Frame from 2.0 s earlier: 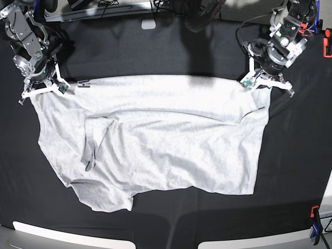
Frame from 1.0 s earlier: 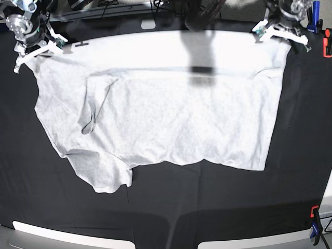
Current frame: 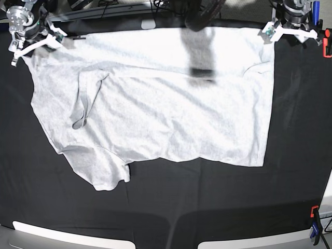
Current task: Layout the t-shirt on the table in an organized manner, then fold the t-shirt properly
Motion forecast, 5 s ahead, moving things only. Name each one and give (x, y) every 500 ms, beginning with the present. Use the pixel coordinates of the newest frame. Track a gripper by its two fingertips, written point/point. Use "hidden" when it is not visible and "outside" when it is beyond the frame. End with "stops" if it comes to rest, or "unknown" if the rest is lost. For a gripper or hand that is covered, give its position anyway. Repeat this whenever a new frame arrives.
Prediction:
robot's left gripper: (301, 45)/(291, 35) (294, 87)/(281, 79) (284, 172)/(269, 166) (291, 207)/(280, 206) (266, 161)/(257, 163) (265, 156)/(256, 158) (254, 160)/(247, 160) (252, 158)/(251, 158) (252, 158)/(251, 158) (252, 158)/(251, 158) (252, 163)/(252, 163)
robot's right gripper: (31, 44)/(25, 56) (52, 71)/(42, 83) (70, 147)/(55, 154) (79, 188)/(63, 193) (84, 183)/(68, 188) (92, 180)/(76, 184) (92, 180)/(76, 185) (85, 197)/(71, 198) (91, 174)/(79, 175) (90, 165)/(83, 166) (86, 180)/(86, 180)

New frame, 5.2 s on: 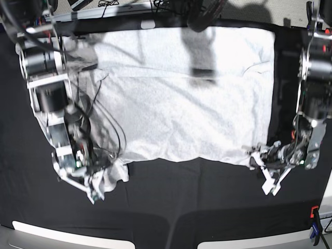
white t-shirt: (151, 101) (152, 94) (153, 84) (152, 75) (151, 70) stops
robot's left gripper: (253, 162)/(253, 162) (263, 149)/(262, 148) (285, 136)/(284, 136) (284, 106)/(283, 105) (277, 87)/(276, 87) (282, 85)/(271, 79) (285, 85)/(273, 79) (290, 77)/(279, 74) (295, 84)/(284, 82) (321, 98)/(308, 95) outside/(311, 95)
robot's right gripper: (94, 174)/(93, 174) (74, 137)/(74, 138) (60, 123)/(60, 123) (37, 99)/(37, 99) (34, 80)/(33, 80) (36, 72)/(22, 80) (29, 75)/(16, 83) stops

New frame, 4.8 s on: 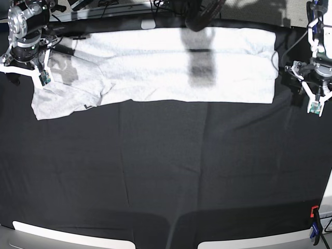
white t-shirt: (151, 70) (151, 70) (151, 70) (151, 70) (151, 70) (151, 70) (151, 70) (151, 70) (151, 70) (158, 67) (169, 67)
robot's left gripper: (325, 99)/(304, 93) outside/(322, 112) (324, 128)/(305, 121) (285, 79)/(277, 81) (271, 77)/(265, 78) (272, 64)/(265, 66) (272, 67)/(264, 66) (263, 67)/(252, 62) (254, 60)/(243, 53) (263, 58)/(262, 58) (288, 79)/(287, 78)

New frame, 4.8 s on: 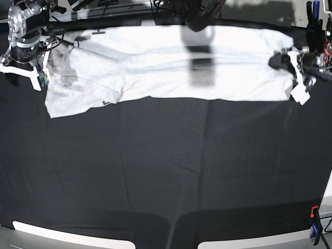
white t-shirt: (166, 66) (174, 68) (154, 67) (149, 67) (144, 66) stops
robot's left gripper: (275, 64)/(274, 63) (279, 81)/(278, 80) (234, 71)/(232, 70) (215, 79)/(213, 78) (190, 73)/(177, 60) (198, 71)/(183, 60) (214, 88)/(194, 81) (231, 89)/(211, 87) (205, 86)/(185, 80) (182, 88)/(162, 80) (179, 119)/(158, 108)
robot's right gripper: (28, 78)/(14, 85) (20, 84)/(5, 88) stops

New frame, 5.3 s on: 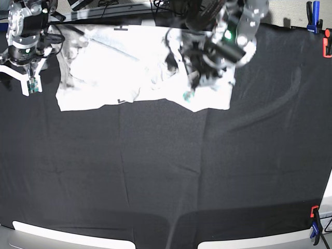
robot's left gripper: (191, 79)/(171, 68) (216, 81)/(195, 75) (204, 80)/(183, 74) (193, 77)/(172, 71) (186, 89)/(167, 83) (164, 107)/(143, 99) (168, 114)/(147, 105) stops
robot's right gripper: (24, 84)/(9, 88) (26, 84)/(11, 87) (26, 83)/(11, 87) (26, 83)/(11, 87) (26, 84)/(11, 87) (26, 83)/(11, 87) (53, 85)/(39, 87) (41, 83)/(33, 84) (38, 80)/(34, 77) (40, 76)/(33, 71) (43, 74)/(34, 70)

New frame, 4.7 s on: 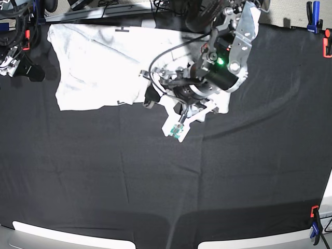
white t-shirt: (142, 68) (142, 68) (142, 68) (143, 67) (134, 76) (121, 93) (126, 98) (138, 96) (141, 95) (142, 96) (146, 98)
robot's left gripper: (169, 114)/(148, 104) (169, 114)/(148, 104) (169, 114)/(148, 104) (169, 114)/(148, 104) (169, 114)/(148, 105) (169, 114)/(148, 104) (169, 114)/(148, 104) (193, 114)/(172, 104) (193, 114)/(172, 104) (235, 123)/(214, 115) (243, 122)/(222, 115)
robot's right gripper: (39, 80)/(33, 75) (49, 78)/(41, 73) (81, 74)/(71, 72) (92, 66)/(88, 66) (83, 86)/(82, 86) (52, 120)/(51, 120) (96, 122)/(95, 123) (136, 118)/(134, 119) (152, 111)/(151, 111) (181, 116)/(170, 121) (208, 121)/(199, 129)

